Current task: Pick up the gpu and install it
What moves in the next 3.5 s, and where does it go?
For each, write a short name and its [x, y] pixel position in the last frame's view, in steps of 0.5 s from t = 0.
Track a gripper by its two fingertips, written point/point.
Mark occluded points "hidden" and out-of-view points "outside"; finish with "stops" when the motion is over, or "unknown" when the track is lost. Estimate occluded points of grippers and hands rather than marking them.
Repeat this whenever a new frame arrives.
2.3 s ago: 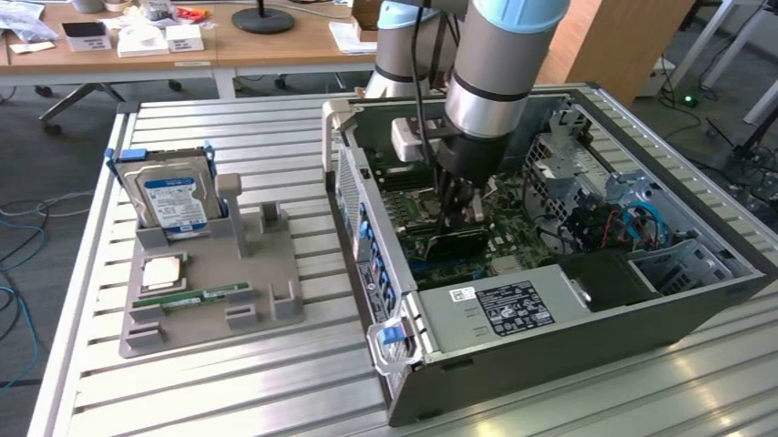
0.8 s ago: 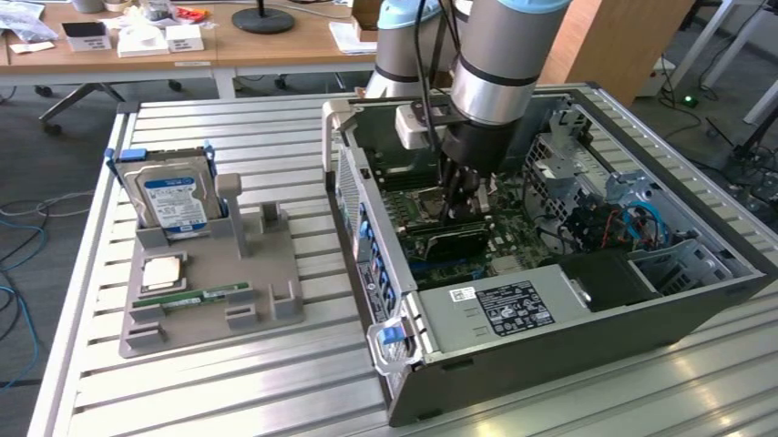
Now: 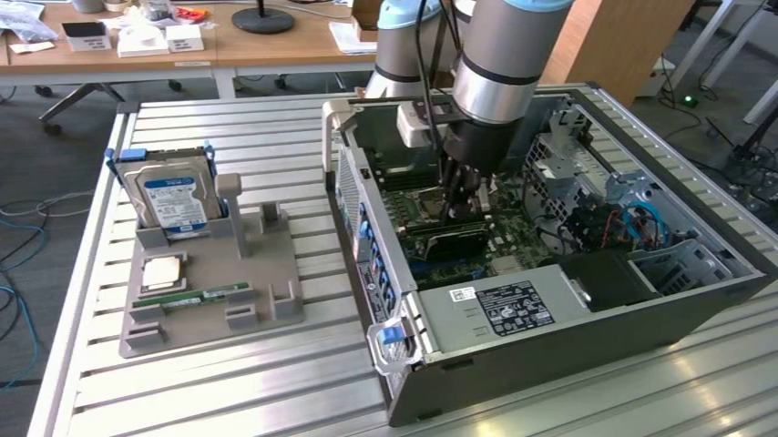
gripper: [448, 221]/[448, 222] [447, 221]/[447, 221] [448, 218]/[448, 218] [450, 211]/[451, 212] [452, 208]/[452, 208] [453, 208]/[453, 208] [456, 207]/[456, 207] [460, 207]/[460, 207]

